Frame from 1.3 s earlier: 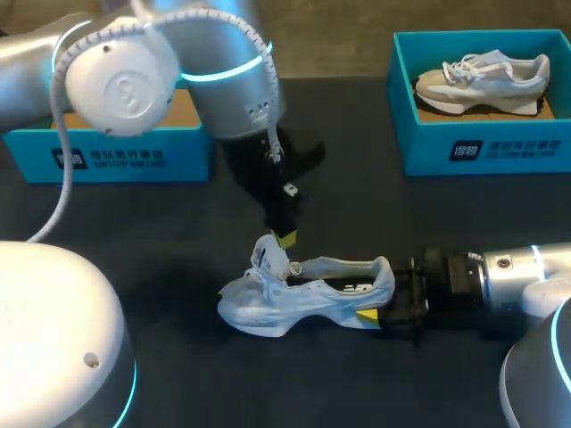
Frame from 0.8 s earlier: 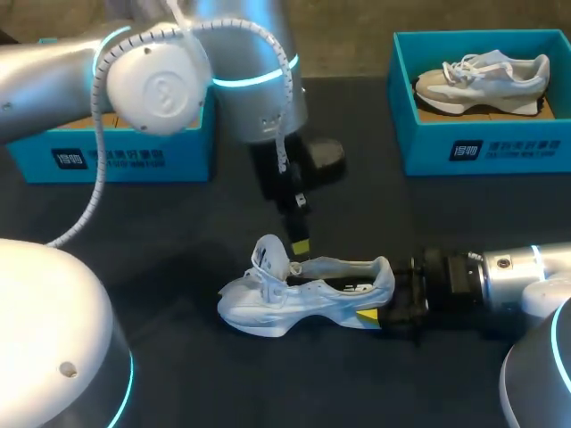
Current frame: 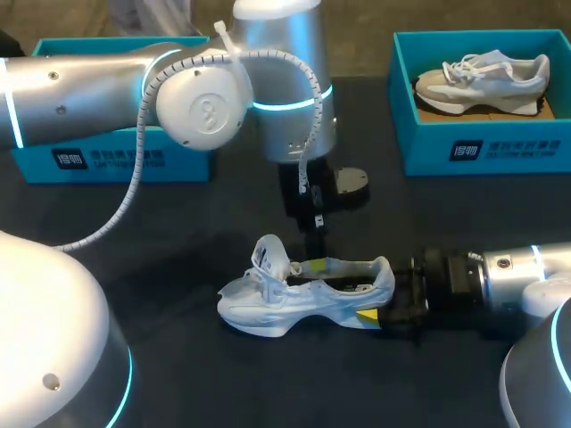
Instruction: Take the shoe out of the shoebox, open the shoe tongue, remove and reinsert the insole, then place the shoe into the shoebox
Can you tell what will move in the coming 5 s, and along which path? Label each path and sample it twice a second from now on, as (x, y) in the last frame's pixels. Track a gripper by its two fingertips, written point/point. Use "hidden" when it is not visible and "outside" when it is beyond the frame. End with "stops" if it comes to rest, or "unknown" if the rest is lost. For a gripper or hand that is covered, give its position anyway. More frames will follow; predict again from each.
robot's left gripper: (319, 267)/(319, 268) (319, 270)/(319, 271) (323, 282)/(323, 283) (317, 299)/(318, 300) (318, 303)/(318, 305) (318, 303)/(319, 310) (320, 297)/(323, 310) (318, 290)/(320, 297) (324, 289)/(325, 292) (318, 283)/(318, 284) (315, 278)/(315, 279)

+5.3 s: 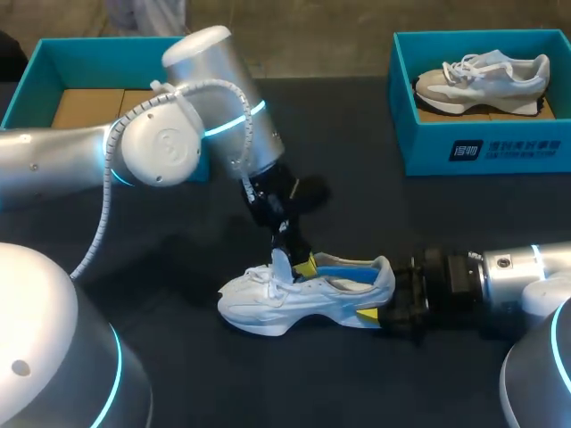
robot's left gripper: (311, 273)/(311, 273) (314, 269)/(313, 276) (329, 259)/(328, 274) (330, 253)/(332, 270) (330, 260)/(336, 280) (337, 265)/(343, 284) (344, 272)/(350, 291) (348, 273)/(355, 291) (351, 270)/(358, 288) (355, 274)/(358, 279) (358, 272)/(359, 274)

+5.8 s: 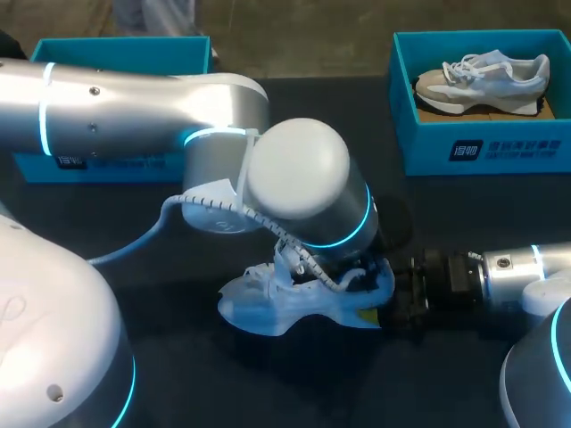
blue insole: (317, 284) hidden hidden hidden hidden hidden (332, 273) (355, 246) (377, 219) (388, 198) (384, 181)
robot's left gripper: (367, 258)/(368, 261) (355, 258)/(366, 284) (351, 259)/(362, 281) (356, 259)/(365, 278) (353, 265)/(359, 277) (365, 269)/(366, 272) (377, 253)/(379, 256) (387, 223)/(389, 226) (414, 193)/(415, 195) (414, 179)/(416, 182) (418, 158)/(419, 160)

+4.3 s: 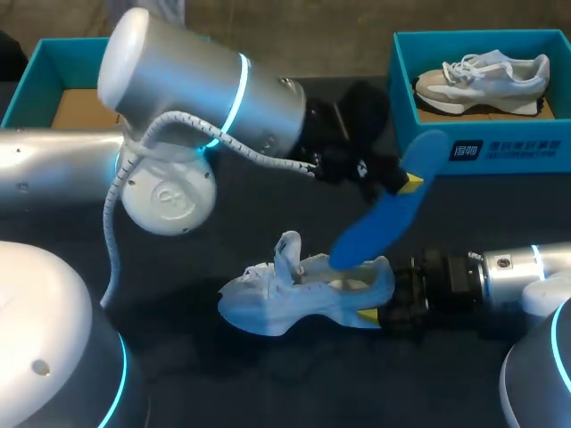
blue insole: (390, 204) (385, 188) (381, 171) (365, 150) (345, 133) (333, 128) (323, 125) (315, 122) stops
robot's left gripper: (416, 181)/(418, 183) (417, 170)/(419, 172) (406, 146)/(407, 148) (388, 122)/(389, 125) (363, 107)/(363, 109) (354, 83)/(355, 85) (341, 83)/(341, 85) (332, 88)/(332, 90) stops
robot's right gripper: (357, 313)/(358, 279) (357, 313)/(358, 279) (357, 313)/(358, 279) (357, 313)/(358, 279) (357, 313)/(358, 279) (357, 313)/(358, 279) (357, 313)/(358, 279) (357, 313)/(358, 279) (363, 314)/(364, 274) (384, 308)/(384, 265) (401, 293)/(400, 249)

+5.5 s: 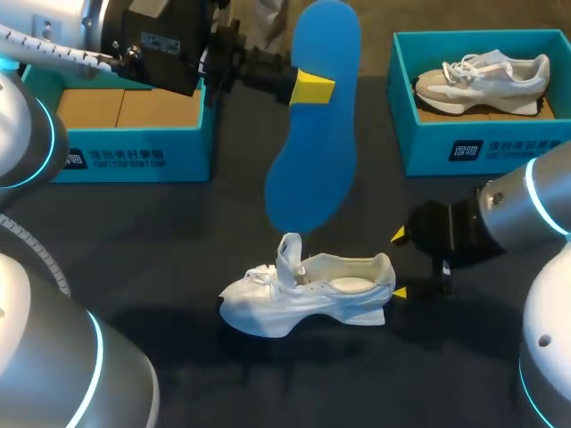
white sneaker: (305, 295) (305, 295) (305, 295) (305, 295) (305, 295) (305, 295) (305, 295) (305, 295) (306, 294) (308, 289) (313, 282)
robot's right gripper: (398, 293)/(397, 246) (387, 300)/(385, 253) (379, 302)/(376, 255) (372, 300)/(368, 253) (367, 298)/(363, 251) (359, 285)/(353, 239) (344, 277)/(336, 233) (340, 284)/(333, 242) (339, 278)/(337, 266) (343, 273)/(343, 272) (346, 262)/(346, 261)

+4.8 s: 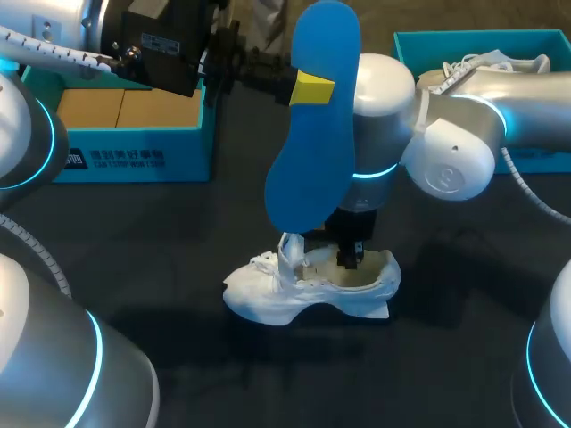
white sneaker: (310, 284) (316, 279) (307, 261) (315, 244) (326, 242) (335, 240) (322, 252) (320, 258) stops
robot's right gripper: (343, 265)/(343, 264) (350, 262)/(350, 261) (342, 259)/(343, 257) (353, 252)/(354, 251) (357, 258)/(358, 258) (356, 270)/(358, 270) (344, 281)/(346, 281) (342, 287)/(344, 287) (320, 274)/(352, 276) (333, 242)/(378, 249) (350, 233)/(387, 249)

